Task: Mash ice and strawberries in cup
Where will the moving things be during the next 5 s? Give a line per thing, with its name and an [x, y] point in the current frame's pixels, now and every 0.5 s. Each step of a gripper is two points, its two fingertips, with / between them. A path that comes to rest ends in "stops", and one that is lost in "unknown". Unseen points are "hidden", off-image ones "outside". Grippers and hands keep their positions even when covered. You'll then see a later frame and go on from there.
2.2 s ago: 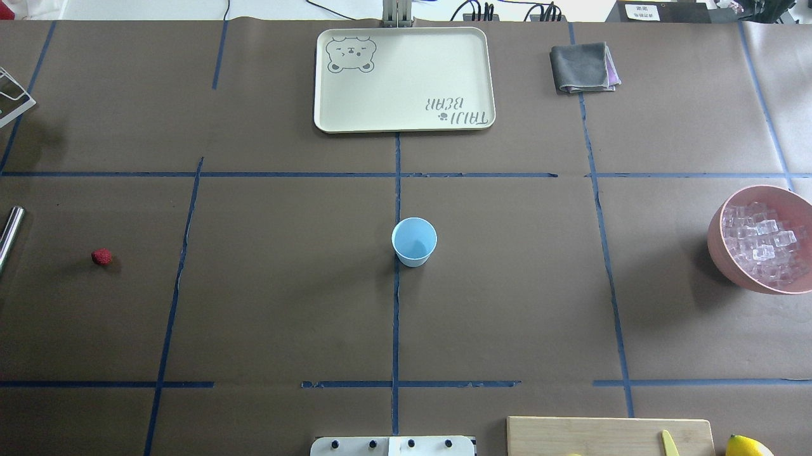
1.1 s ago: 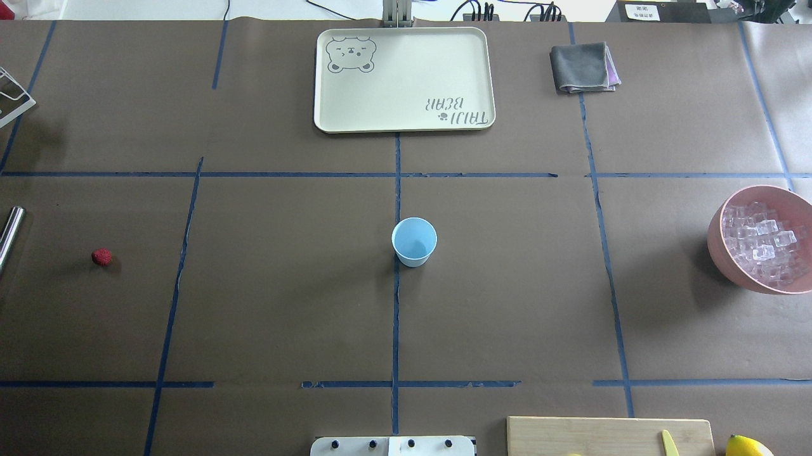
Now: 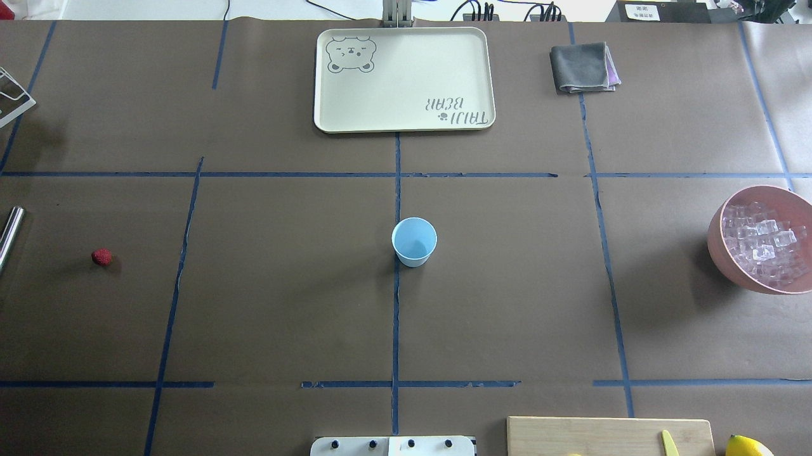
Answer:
clear ice cube: [763, 252] [763, 252] [763, 252] [763, 252] [763, 252] [763, 252] [764, 250] [752, 225] [672, 190] [521, 208] [407, 225]
robot's right gripper: outside [758, 201]/[811, 209] [744, 225]/[794, 233] [745, 238]/[786, 244] [744, 246]/[784, 251] [744, 250]/[782, 255] [752, 253]/[765, 254] [767, 231]/[780, 233] [653, 180]/[667, 181] [481, 202]/[495, 204] [399, 226]/[411, 228]

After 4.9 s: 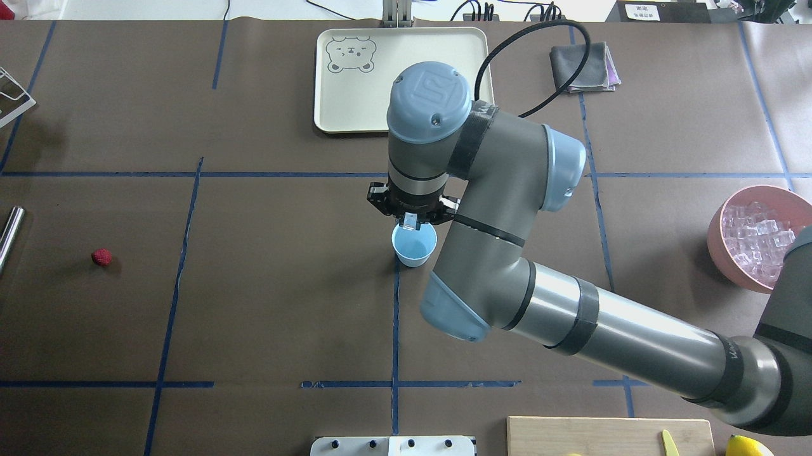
clear ice cube: [410, 222] [406, 231] [410, 239] [411, 245] stops
robot's right gripper: [405, 221]/[417, 224] [401, 231]/[413, 233] [401, 232]/[420, 235] [389, 224]/[435, 233] [422, 195]/[475, 208] [569, 164]/[627, 174] [722, 184]/[781, 183] [773, 215]/outside [780, 227]/outside [779, 238]/outside [768, 244]/[804, 241]

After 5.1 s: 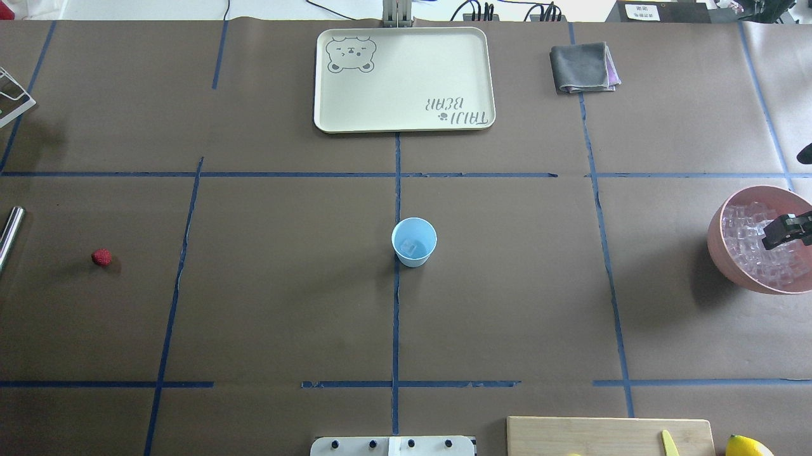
clear ice cube: [784, 238] [784, 238] [781, 239] [778, 224] [774, 209] [673, 194] [534, 206] [442, 222] [417, 225] [414, 231] [412, 242]
robot's right gripper: [765, 246]/[800, 242] [765, 247]/[797, 243] [767, 248]/[797, 245] [782, 240]/[794, 239] [797, 227]/[809, 226] [674, 191]/[686, 190] [510, 217]/[523, 217] [426, 221]/[438, 222] [410, 228]/[423, 228] [406, 232]/[421, 232] [401, 232]/[425, 233]

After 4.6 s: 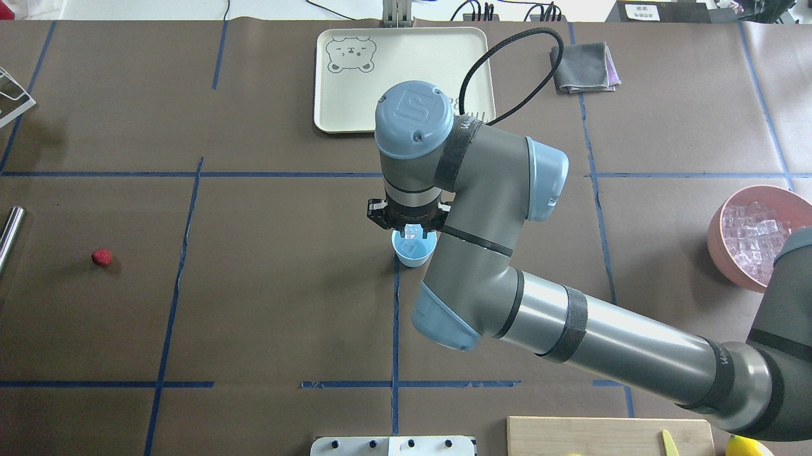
robot's right gripper: [405, 232]/[422, 233] [399, 232]/[428, 233] [395, 212]/[448, 215] [495, 167]/[549, 171] [635, 139]/[692, 146] [722, 161]/[780, 164] [751, 193]/[805, 194] [754, 201]/[801, 202] [743, 219]/[782, 219] [740, 228]/[779, 227] [745, 231]/[783, 230]

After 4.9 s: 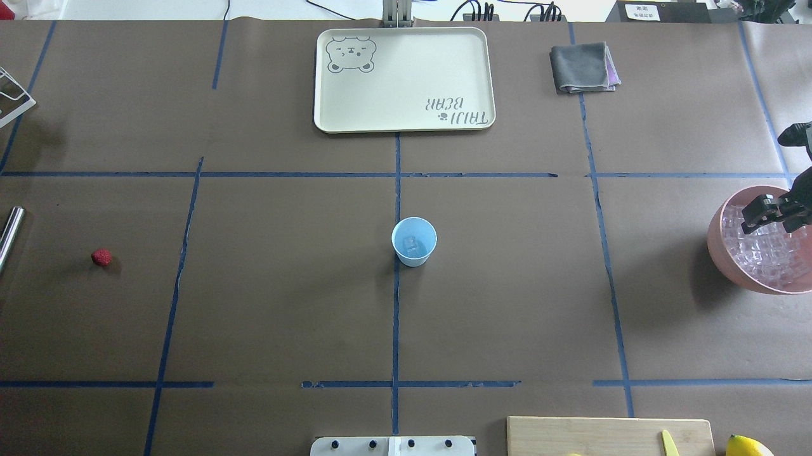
clear ice cube: [766, 228] [766, 228] [766, 228] [773, 224] [793, 205] [735, 166] [562, 199] [461, 228] [426, 238] [417, 235] [414, 236]
robot's right gripper: [744, 230]/[782, 229] [747, 231]/[785, 229] [750, 230]/[786, 228] [762, 227]/[774, 227] [794, 207]/[807, 208] [728, 169]/[742, 169] [546, 203]/[560, 205] [438, 234]/[451, 236] [413, 237]/[426, 238] [409, 234]/[421, 235] [408, 231]/[421, 233]

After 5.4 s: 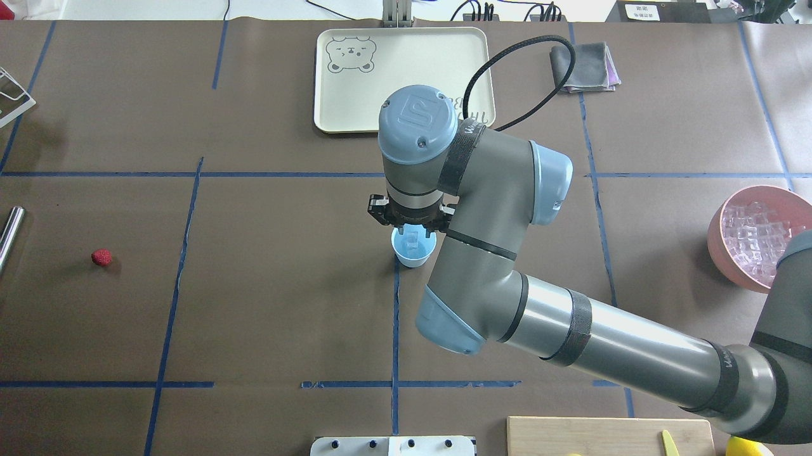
red strawberry: [101, 257] [101, 257] [101, 257] [101, 257] [101, 257] [101, 257] [101, 257] [101, 257] [101, 257] [119, 249] [138, 240]
robot's left gripper: outside outside outside outside/[4, 200] [37, 239]/[88, 231] [77, 243]/[123, 236] [77, 249]/[123, 242] [79, 251]/[125, 245] [90, 258]/[124, 253] [98, 259]/[118, 257] [108, 255]/[124, 253]
robot's right gripper: [403, 229]/[426, 232] [396, 219]/[433, 224] [396, 182]/[450, 192] [470, 136]/[527, 143] [627, 110]/[686, 107] [753, 133]/[810, 125] [796, 165]/outside [797, 167]/outside [796, 166]/outside [795, 163]/outside [803, 162]/outside

